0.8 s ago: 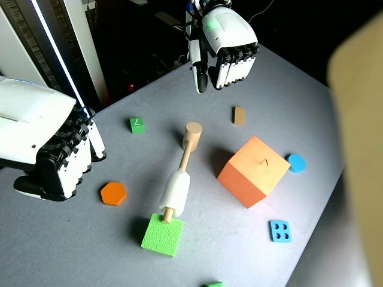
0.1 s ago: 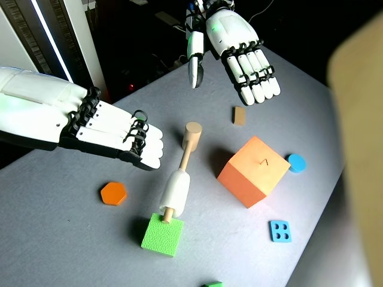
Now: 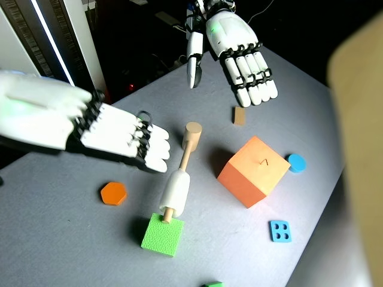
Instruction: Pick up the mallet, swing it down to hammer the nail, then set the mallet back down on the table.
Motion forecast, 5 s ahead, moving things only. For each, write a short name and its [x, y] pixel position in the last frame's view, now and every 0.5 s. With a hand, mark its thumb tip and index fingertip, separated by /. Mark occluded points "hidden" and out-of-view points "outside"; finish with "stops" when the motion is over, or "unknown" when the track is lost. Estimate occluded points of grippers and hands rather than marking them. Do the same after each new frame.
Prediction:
wooden mallet with white grip: [180, 174] [180, 174] [180, 174] [180, 174] [180, 174] [180, 174] [180, 174] [180, 174] [180, 174] [181, 173] [172, 175]
left robot hand: [102, 146]/[166, 135] [93, 171]/[183, 141] [124, 181]/[192, 170] [144, 188]/[203, 184] [157, 185]/[212, 178] [159, 185]/[217, 180] [160, 185]/[219, 183] [160, 188]/[214, 188] [161, 188]/[212, 188] [167, 187]/[198, 184] [162, 183]/[184, 179]
right robot hand: [193, 87]/[245, 105] [196, 88]/[238, 114] [196, 94]/[231, 124] [199, 106]/[236, 138] [209, 112]/[247, 142] [210, 115]/[249, 145] [211, 118]/[250, 148] [209, 120]/[248, 149] stops

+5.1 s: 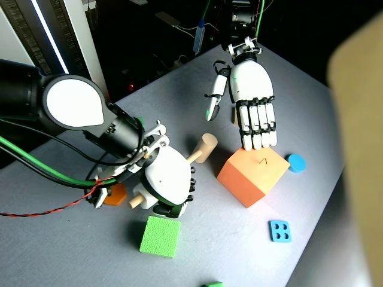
wooden mallet with white grip: [169, 176] [141, 185] [177, 184] [220, 164] [223, 168] [226, 171] [220, 177] [180, 185] [150, 158] [163, 149] [170, 153]
left robot hand: [160, 182]/[181, 178] [133, 191]/[160, 187] [168, 194]/[202, 189] [211, 173]/[242, 167] [214, 176]/[244, 171] [218, 179]/[247, 174] [211, 184]/[239, 179] [174, 191]/[211, 184] [153, 165]/[176, 160] [168, 154]/[187, 152] [173, 153]/[195, 150]
right robot hand: [209, 120]/[247, 149] [209, 120]/[247, 149] [209, 120]/[247, 149] [209, 120]/[248, 149] [209, 120]/[248, 149] [209, 120]/[248, 149] [209, 120]/[248, 149] [209, 120]/[248, 149] [211, 121]/[250, 151] [216, 113]/[258, 144] [213, 101]/[256, 133]

